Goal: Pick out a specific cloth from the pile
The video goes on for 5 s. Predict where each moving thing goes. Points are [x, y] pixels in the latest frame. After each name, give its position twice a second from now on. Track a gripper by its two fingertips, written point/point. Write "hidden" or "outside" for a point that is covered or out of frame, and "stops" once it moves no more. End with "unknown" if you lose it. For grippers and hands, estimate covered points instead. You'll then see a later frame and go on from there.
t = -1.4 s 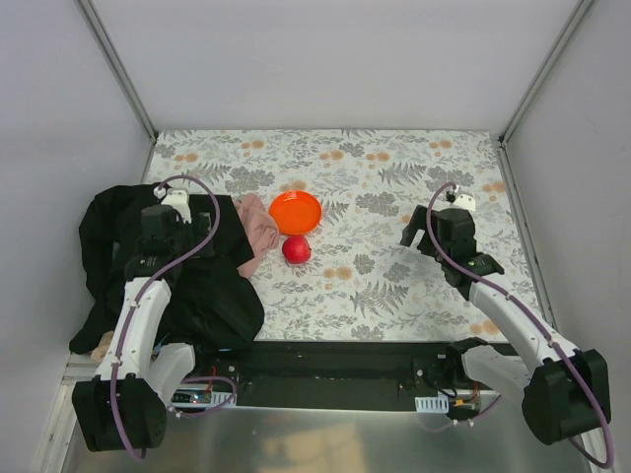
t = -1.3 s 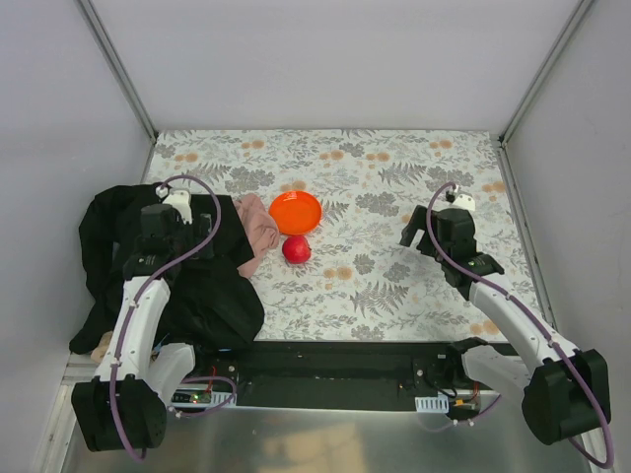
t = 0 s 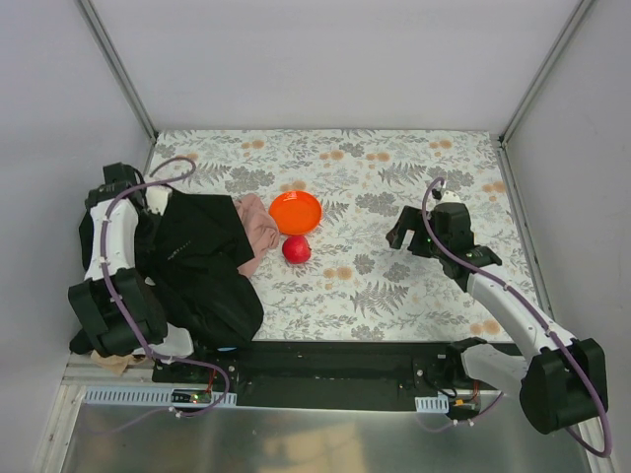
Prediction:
black jacket: [171, 268] [181, 238] [192, 205] [200, 177] [199, 176] [198, 175] [197, 174] [197, 174] [197, 174] [197, 175] [188, 183]
light blue cloth: hidden hidden hidden [199, 304] [201, 303] [203, 302] [225, 279] [434, 136] [496, 248] [504, 253] [514, 250]
left gripper: [156, 221]/[150, 236] [162, 194]/[156, 216] [175, 172]/[167, 201] [182, 162]/[173, 200] [180, 179]/[173, 218] [177, 197]/[173, 235] [175, 211]/[173, 249] [176, 211]/[173, 249] [179, 211]/[176, 249] [183, 211]/[179, 250] [199, 221]/[195, 257]
right gripper: [390, 244]/[411, 250] [370, 246]/[393, 251] [347, 249]/[373, 251] [313, 253]/[342, 253] [279, 261]/[300, 262] [245, 269]/[259, 271] [231, 258]/[240, 262] [453, 145]/[457, 155] [499, 221]/[504, 233] [459, 202]/[473, 212] [422, 240]/[438, 249]

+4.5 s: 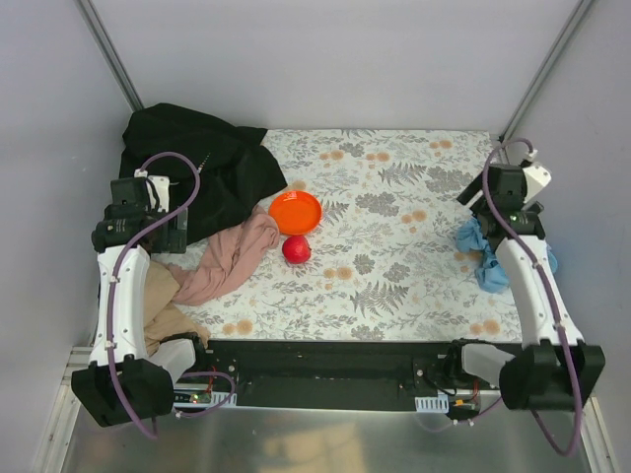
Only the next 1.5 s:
black jacket: [197, 174] [188, 182] stops
light blue cloth: [504, 253] [514, 250] stops
left gripper: [182, 211]/[178, 249] [198, 221]/[195, 256] [206, 227]/[203, 260] [207, 228]/[205, 261]
right gripper: [460, 200]/[474, 211] [424, 239]/[439, 247] [416, 254]/[431, 261] [416, 255]/[431, 262]

